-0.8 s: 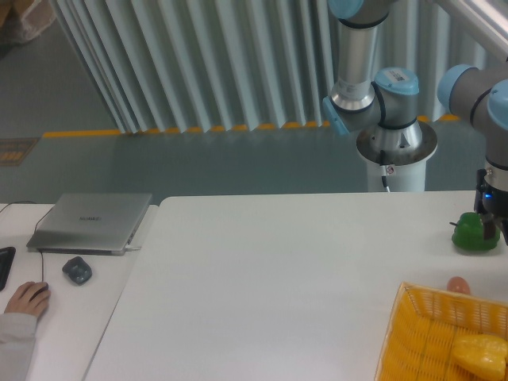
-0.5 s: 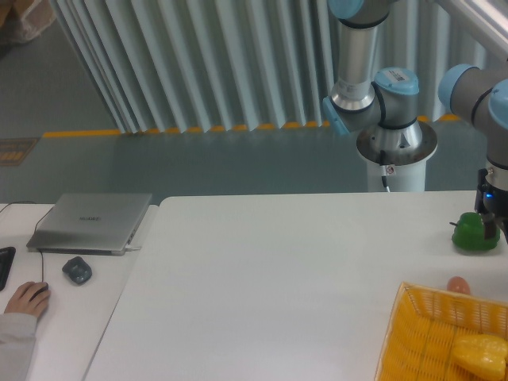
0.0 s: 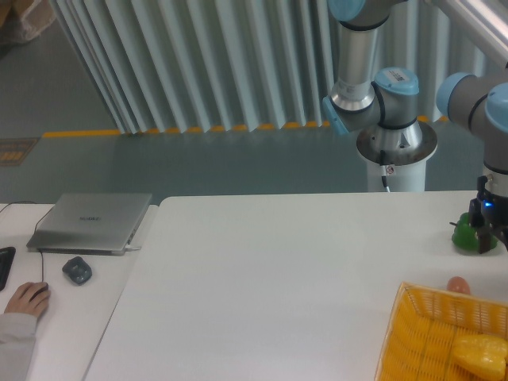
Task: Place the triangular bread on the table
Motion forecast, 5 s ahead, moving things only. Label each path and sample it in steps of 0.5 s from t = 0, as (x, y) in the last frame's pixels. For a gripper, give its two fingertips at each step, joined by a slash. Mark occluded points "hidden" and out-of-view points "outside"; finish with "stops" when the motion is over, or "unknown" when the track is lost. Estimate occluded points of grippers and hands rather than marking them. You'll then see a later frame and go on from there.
gripper: outside/(487, 249) outside/(500, 276) outside outside outside outside outside outside outside outside outside

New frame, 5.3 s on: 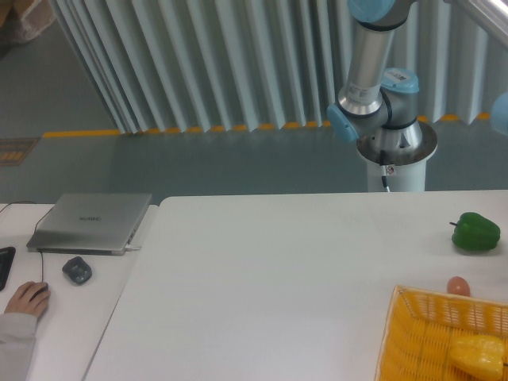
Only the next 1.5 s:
gripper: outside outside outside/(501, 213) outside/(493, 238)

